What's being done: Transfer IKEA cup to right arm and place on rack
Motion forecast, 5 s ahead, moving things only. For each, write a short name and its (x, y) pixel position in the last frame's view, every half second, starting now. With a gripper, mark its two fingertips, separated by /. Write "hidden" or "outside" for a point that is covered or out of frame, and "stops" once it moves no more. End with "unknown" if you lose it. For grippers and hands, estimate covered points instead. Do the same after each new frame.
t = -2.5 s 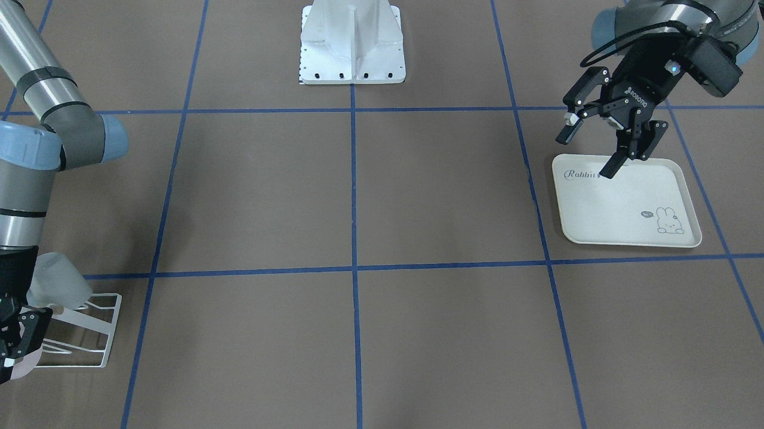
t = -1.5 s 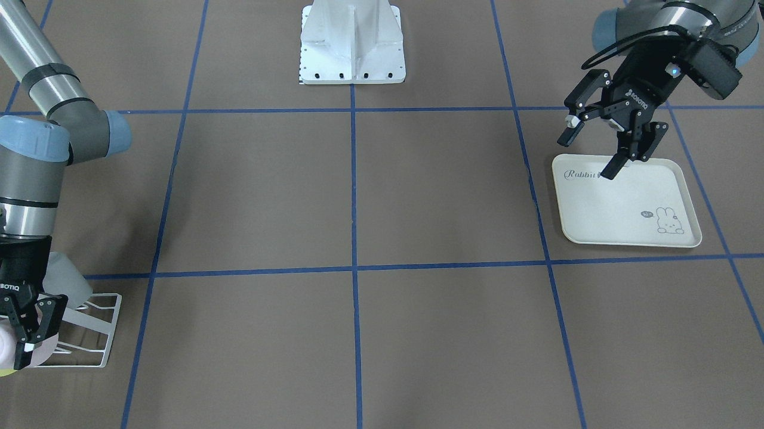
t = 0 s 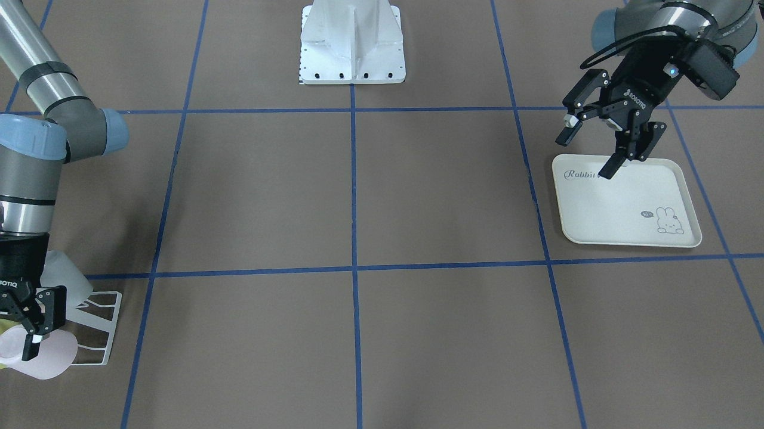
robot's left gripper: (601, 178)/(561, 147) (601, 174)/(560, 143) (661, 177)/(611, 147) outside/(707, 163) outside outside outside outside outside outside outside
robot's right gripper: (27, 358)/outside (17, 352)/outside outside outside outside outside outside outside outside outside outside

